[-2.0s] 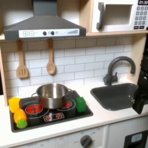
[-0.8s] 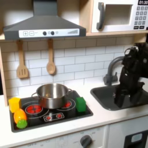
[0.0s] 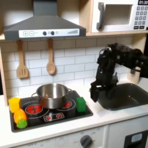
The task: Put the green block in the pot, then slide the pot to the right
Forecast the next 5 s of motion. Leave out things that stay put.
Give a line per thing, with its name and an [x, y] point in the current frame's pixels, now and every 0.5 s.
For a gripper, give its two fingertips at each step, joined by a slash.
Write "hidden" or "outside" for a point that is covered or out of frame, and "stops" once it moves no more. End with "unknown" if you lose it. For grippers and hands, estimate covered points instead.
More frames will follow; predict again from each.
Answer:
green block: [81, 105] [81, 105] [81, 105] [81, 105] [81, 105] [81, 105] [81, 105] [81, 105] [83, 105] [85, 104] [87, 98]
gripper: [94, 100]/[106, 97] [86, 97]/[97, 94] [79, 98]/[90, 95] [75, 99]/[86, 97] [75, 101]/[85, 99] [75, 105]/[86, 103] [74, 109]/[84, 106] [73, 108]/[84, 106] [77, 109]/[83, 108] [79, 108]/[85, 107] [82, 100]/[87, 99]

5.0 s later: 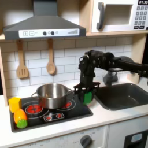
green block: [87, 98] [80, 92] [72, 86] [66, 85] [60, 84] [55, 85] [52, 91] [50, 97] [52, 98] [56, 98] [65, 98]
silver pot: [52, 96] [52, 96] [52, 96] [52, 96] [52, 96] [52, 96] [52, 96] [53, 96] [57, 96] [61, 96] [69, 96]
gripper: [82, 100]/[87, 99] [77, 94]/[83, 92] [66, 88]/[72, 87] [59, 87]/[65, 86] [53, 86]/[59, 84] [49, 86]/[54, 85] [49, 87]/[55, 86] [48, 90]/[59, 87] [51, 97]/[62, 95] [59, 97]/[69, 94] [67, 96]/[77, 93]

